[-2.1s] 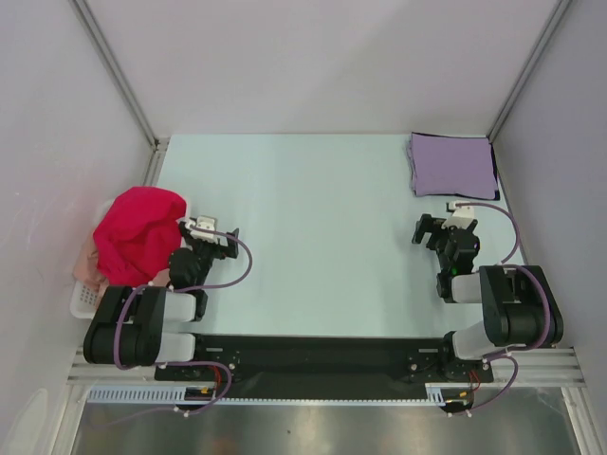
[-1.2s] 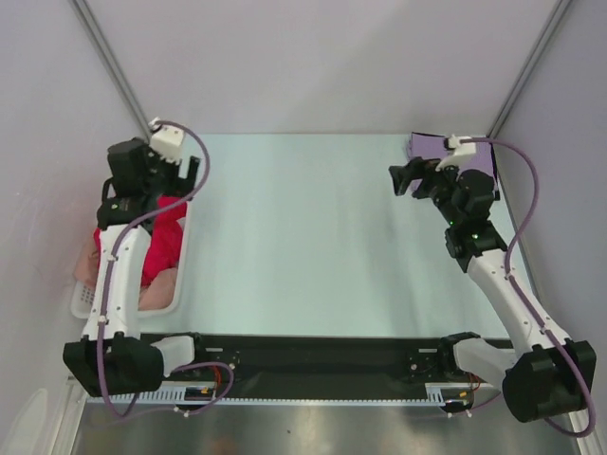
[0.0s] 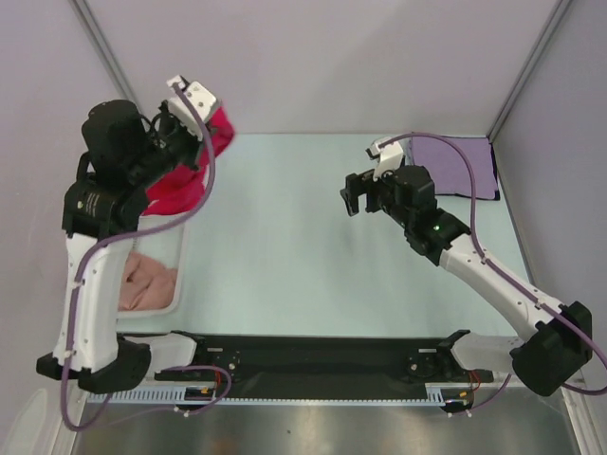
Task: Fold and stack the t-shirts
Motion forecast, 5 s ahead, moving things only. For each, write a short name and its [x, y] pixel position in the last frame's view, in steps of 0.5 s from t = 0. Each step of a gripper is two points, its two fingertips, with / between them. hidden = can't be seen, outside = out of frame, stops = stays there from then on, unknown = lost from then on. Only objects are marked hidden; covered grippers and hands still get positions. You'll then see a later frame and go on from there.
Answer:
red t-shirt: [182, 169] [307, 254] [275, 271] [275, 271] [283, 263] [325, 234] [330, 235] [330, 233] [328, 231] [317, 234] [302, 244]
robot's left gripper: [215, 126]/[215, 126] [265, 171]/[265, 171] [241, 176]/[261, 187] [189, 198]/[217, 210] [186, 207]/[216, 220] [225, 212]/[245, 225] [279, 252]/[291, 278] [301, 274]/[301, 274] [305, 247]/[305, 247] [360, 192]/[360, 192] [325, 197]/[338, 219]
robot's right gripper: [343, 191]/[373, 178] [383, 175]/[417, 172] [348, 224]/[372, 215] [303, 322]/[308, 306] [304, 253]/[304, 253] [404, 180]/[407, 181] [390, 213]/[415, 220] [351, 255]/[375, 262] [339, 242]/[354, 249] [420, 183]/[442, 197] [375, 233]/[401, 240]

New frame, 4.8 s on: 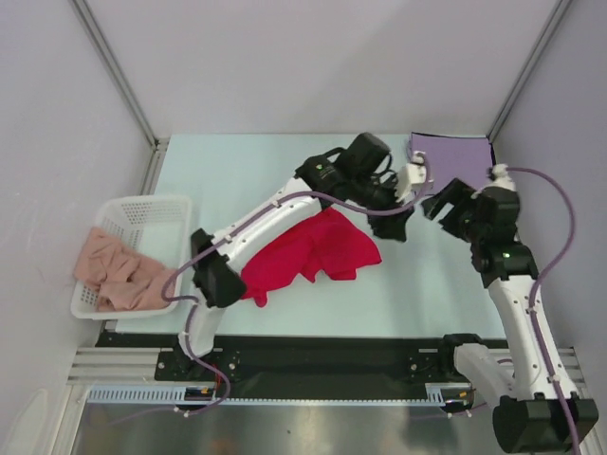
red t-shirt: [302, 244] [302, 244] [302, 244] [302, 242] [335, 219] [352, 229] [351, 229] [349, 228] [326, 166] [310, 169] [310, 127]
robot's left gripper: [401, 217]/[405, 237] [187, 172]/[219, 185] [170, 212]/[202, 217] [172, 212]/[204, 218] [219, 211]/[243, 225] [280, 242]/[295, 261] [291, 250]/[304, 262] [277, 246]/[277, 246] [131, 135]/[131, 135] [175, 103]/[175, 103] [178, 61]/[178, 61]
robot's right gripper: [422, 203]/[446, 217] [286, 281]/[311, 266] [254, 305]/[261, 294] [271, 280]/[271, 280] [397, 172]/[397, 172] [436, 204]/[436, 204] [439, 203]/[439, 203] [448, 185]/[448, 185] [508, 113]/[508, 113] [454, 62]/[454, 62] [443, 31]/[443, 31]

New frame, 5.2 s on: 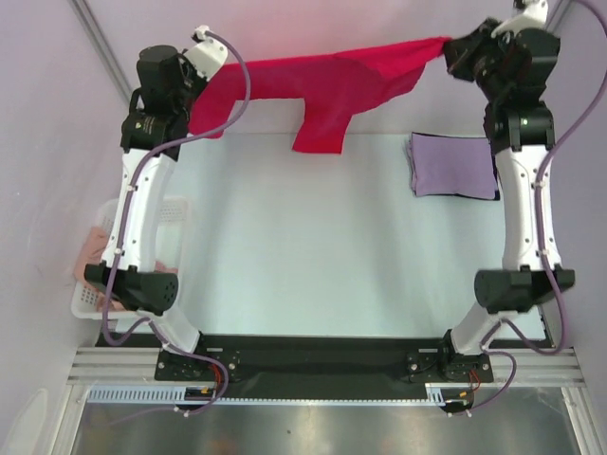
red t-shirt: [315, 87] [309, 192] [311, 215] [311, 215] [311, 215] [311, 215] [311, 215] [312, 207] [314, 211] [315, 227] [313, 227]
robot's left gripper: [177, 76]/[177, 76] [225, 231]/[225, 231] [220, 248]/[229, 271] [195, 237]/[207, 256] [206, 240]/[215, 260] [207, 252]/[207, 252] [205, 250]/[205, 250] [199, 252]/[199, 252] [185, 257]/[185, 257] [190, 246]/[190, 246] [199, 243]/[199, 243]
robot's right gripper: [447, 45]/[447, 45] [418, 240]/[418, 240] [408, 269]/[419, 278] [405, 256]/[416, 262] [400, 269]/[414, 275] [405, 271]/[420, 278] [404, 285]/[419, 293] [423, 265]/[423, 265] [442, 270]/[442, 270] [421, 248]/[421, 248] [411, 233]/[411, 233]

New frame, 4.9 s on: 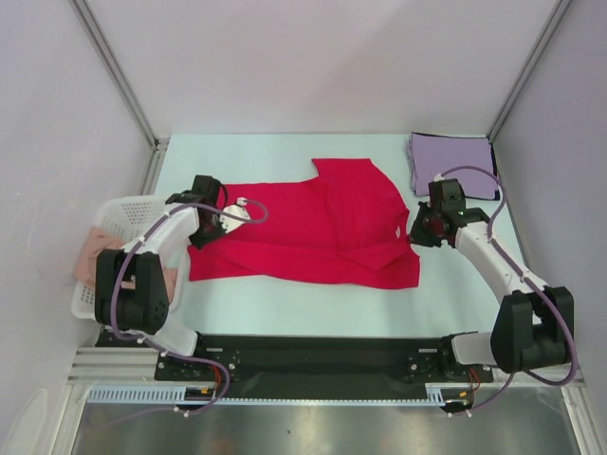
robot's left gripper: [197, 244]/[197, 244] [198, 249]/[198, 249] [199, 287]/[199, 287] [200, 271]/[200, 271] [202, 259]/[202, 259] [199, 238]/[211, 255] [208, 272]/[214, 289] [205, 275]/[205, 275] [204, 283]/[204, 283] [200, 276]/[206, 301] [206, 240]/[217, 258]
robot's right gripper: [411, 240]/[411, 240] [422, 238]/[422, 238] [425, 296]/[425, 296] [420, 263]/[420, 263] [411, 235]/[411, 235] [420, 226]/[435, 232] [409, 275]/[424, 284] [422, 281]/[422, 281] [437, 280]/[437, 280] [449, 276]/[455, 286] [381, 256]/[395, 257]

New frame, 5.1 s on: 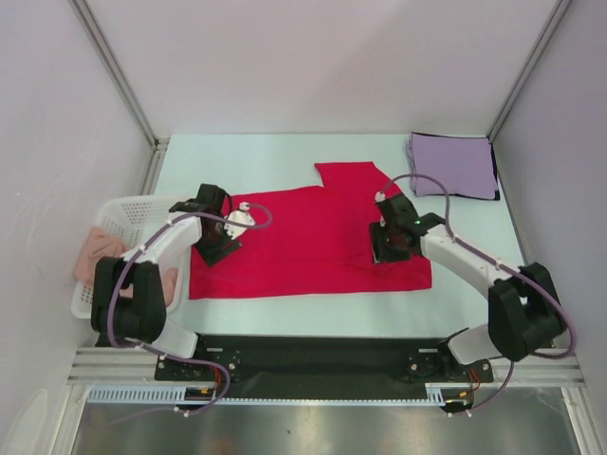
robot's left gripper: [200, 246]/[212, 263] [196, 260]/[206, 275] [203, 275]/[203, 275] [202, 261]/[202, 261] [202, 265]/[202, 265] [206, 251]/[214, 259] [316, 199]/[325, 215] [361, 222]/[367, 233] [356, 237]/[356, 237] [357, 223]/[364, 234] [359, 231]/[359, 231]
robot's right gripper: [375, 261]/[389, 260] [386, 265]/[386, 265] [385, 248]/[385, 248] [375, 230]/[375, 230] [352, 223]/[352, 222] [345, 209]/[358, 203] [421, 270]/[432, 276] [419, 282]/[429, 289] [425, 284]/[425, 284] stops

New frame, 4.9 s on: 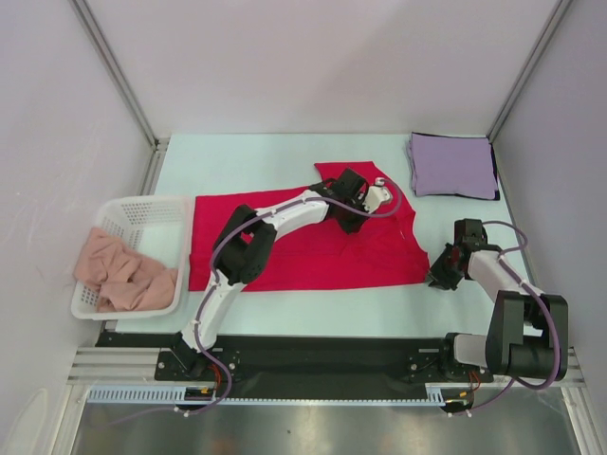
red t-shirt: [312, 234] [314, 235] [317, 237] [317, 237] [317, 237] [317, 237] [317, 237] [317, 237] [334, 248] [338, 256] [338, 257]
robot's left gripper: [359, 231]/[359, 231] [348, 229]/[348, 229] [337, 218]/[347, 231] [273, 259]/[278, 273] [218, 291]/[223, 305] [224, 294]/[224, 294] [223, 294]/[223, 294] [224, 294]/[224, 294] [233, 305]/[233, 305] [229, 295]/[231, 315] [227, 198]/[239, 210]
robot's right gripper: [427, 280]/[430, 283] [434, 283]/[434, 283] [436, 285]/[437, 286] [432, 279]/[440, 288] [432, 284]/[432, 284] [451, 284]/[453, 288] [426, 283]/[434, 295] [434, 280]/[434, 280] [452, 303]/[452, 303] [463, 293]/[469, 311] [428, 178]/[452, 193]

